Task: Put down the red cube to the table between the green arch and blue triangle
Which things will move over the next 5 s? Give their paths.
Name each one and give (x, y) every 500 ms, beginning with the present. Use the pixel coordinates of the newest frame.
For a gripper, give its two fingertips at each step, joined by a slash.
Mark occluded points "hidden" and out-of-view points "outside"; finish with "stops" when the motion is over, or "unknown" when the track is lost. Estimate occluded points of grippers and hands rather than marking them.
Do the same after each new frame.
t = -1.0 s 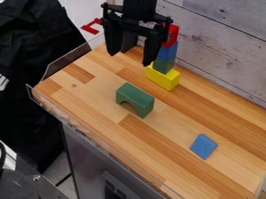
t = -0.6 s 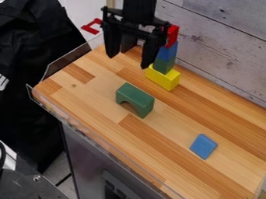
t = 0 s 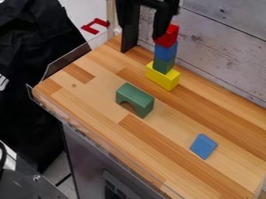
red cube: (166, 34) (166, 34) (166, 34) (166, 34) (166, 34) (166, 34) (165, 34) (165, 36) (157, 38) (178, 82) (192, 111)
black robot gripper: (122, 28)/(155, 39) (130, 28)/(163, 38) (139, 29)/(170, 38) (142, 27)/(173, 35) (144, 30)/(173, 38) (147, 34)/(174, 42) (149, 39)/(174, 45) (150, 43)/(172, 48) (141, 46)/(165, 51) (161, 88)/(183, 98) (175, 116)/(196, 129)

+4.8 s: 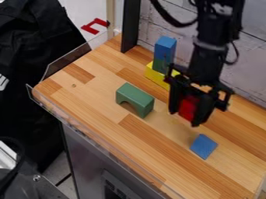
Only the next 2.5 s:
red cube: (190, 108) (195, 116) stops
black robot gripper: (172, 113)/(194, 126) (179, 119)/(199, 132) (177, 121)/(200, 134) (172, 108)/(201, 122) (162, 83)/(194, 96) (153, 62)/(187, 75)

